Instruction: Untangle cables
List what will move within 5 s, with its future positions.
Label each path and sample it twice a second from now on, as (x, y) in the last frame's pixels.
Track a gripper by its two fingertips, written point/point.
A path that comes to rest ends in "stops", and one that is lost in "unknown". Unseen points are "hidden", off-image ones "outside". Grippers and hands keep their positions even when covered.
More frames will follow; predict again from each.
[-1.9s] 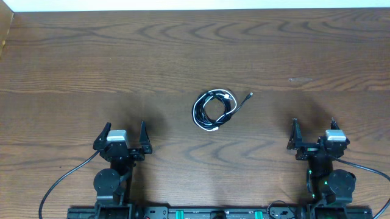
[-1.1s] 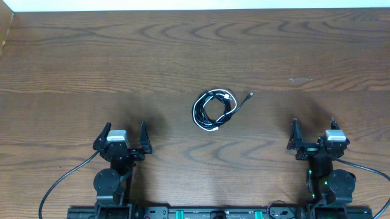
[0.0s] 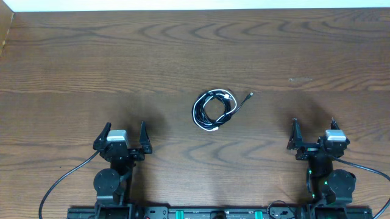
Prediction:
robot's left gripper: (112, 124)/(144, 123) (112, 124)/(144, 123) (112, 124)/(144, 123) (112, 124)/(144, 123) (112, 123)/(144, 123) (108, 127)/(141, 126) (98, 123)/(134, 122) (76, 95)/(119, 93) (56, 52)/(107, 54) (61, 4)/(111, 9) (82, 11)/(124, 15)

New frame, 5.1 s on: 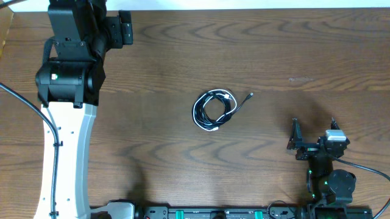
robot's left gripper: (81, 12)/(123, 14) (78, 10)/(120, 11) (78, 10)/(121, 11) (78, 10)/(121, 11) (78, 10)/(120, 11) (77, 8)/(120, 9) (78, 8)/(120, 9) (78, 8)/(120, 9) (84, 9)/(126, 11) (103, 11)/(140, 13) (108, 19)/(143, 17)
robot's right gripper: (295, 122)/(330, 122) (295, 122)/(330, 122) (295, 122)/(330, 122) (295, 122)/(330, 122) (296, 120)/(331, 121) (321, 109)/(362, 113) (349, 41)/outside (349, 4)/outside (316, 7)/outside (292, 18)/(329, 3) (294, 21)/(332, 8)

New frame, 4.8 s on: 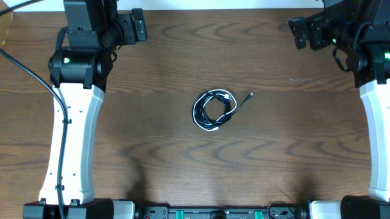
robot's left gripper: (105, 16)/(141, 15) (109, 21)/(143, 17) (109, 21)/(143, 17) (110, 20)/(143, 16) (140, 35)/(164, 33) (162, 46)/(185, 48) (168, 61)/(190, 63) (179, 75)/(199, 78) (185, 91)/(203, 95) (195, 100)/(212, 105) (192, 103)/(209, 109)
robot's right gripper: (291, 23)/(328, 7) (295, 24)/(333, 12) (293, 29)/(330, 18) (286, 35)/(321, 22) (291, 36)/(327, 24) stops

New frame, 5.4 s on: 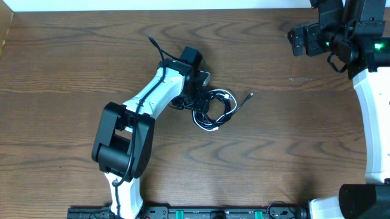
robot's left gripper: (191, 105)/(208, 110) (195, 110)/(207, 113) (197, 112)/(204, 114) (199, 92)/(206, 95) (194, 89)/(204, 93) (195, 104)/(203, 107) (194, 103)/(202, 106) (198, 105)/(206, 108) (197, 107)/(205, 110) (198, 107)/(200, 108) (196, 106)/(197, 107)
robot's right gripper: (290, 35)/(325, 25) (290, 35)/(324, 26) (290, 35)/(324, 26) (289, 37)/(323, 28) (287, 38)/(320, 28) (286, 38)/(320, 28) (286, 38)/(320, 28) (286, 38)/(320, 28) (286, 38)/(320, 28) (287, 38)/(319, 28) (284, 43)/(312, 33)

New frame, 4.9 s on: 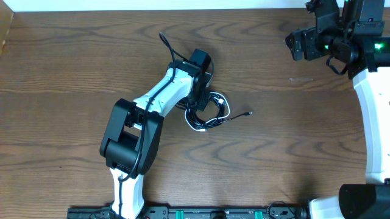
black cable: (208, 112) (209, 111) (209, 111) (209, 110) (209, 110) (209, 109) (208, 108) (208, 108) (210, 107) (210, 103) (196, 97)
white cable: (208, 111) (208, 110) (209, 110) (209, 109) (209, 110) (209, 108) (208, 107) (208, 107) (223, 101) (244, 90) (257, 83)
robot's left gripper: (196, 106)/(197, 107) (196, 106)/(197, 107) (198, 105)/(199, 106) (197, 103)/(197, 104) (200, 105)/(201, 105) (201, 102)/(202, 102) (201, 102)/(202, 102) (201, 101)/(202, 102) (201, 102)/(202, 102) (198, 99)/(199, 100) (182, 93)/(183, 94)
robot's right gripper: (287, 41)/(316, 31) (256, 67)/(277, 57) (238, 90)/(257, 83) (230, 103)/(247, 96) (216, 114)/(232, 106) (219, 116)/(232, 110) (220, 109)/(233, 103) (223, 109)/(230, 106) (245, 100)/(245, 100) (293, 84)/(293, 84) (315, 73)/(315, 73)

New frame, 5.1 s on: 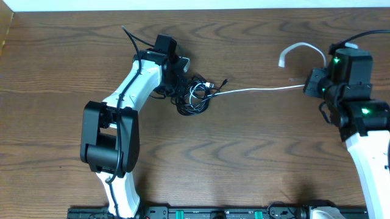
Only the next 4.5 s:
black cable: (193, 96) (184, 94) (205, 104) (218, 110) (216, 106) (217, 107) (213, 107) (218, 105) (237, 101) (248, 99)
white cable: (259, 82) (250, 91) (225, 89) (230, 91) (230, 96) (233, 102) (235, 104) (239, 104) (260, 106) (272, 106)
robot's left gripper: (181, 93)/(182, 93) (174, 91)/(175, 91) (198, 100)/(199, 100) (211, 106)/(212, 106) (216, 97)/(217, 98) (218, 98)/(219, 99) (219, 97)/(220, 98) (218, 96)/(219, 96) (181, 80)/(182, 80) (175, 78)/(176, 78)
robot's right gripper: (319, 73)/(319, 73) (317, 67)/(333, 69) (280, 72)/(305, 70) (241, 95)/(257, 92) (230, 98)/(245, 94) (226, 99)/(238, 94) (232, 98)/(232, 98) (236, 96)/(236, 96) (271, 94)/(271, 94) (273, 93)/(273, 93)

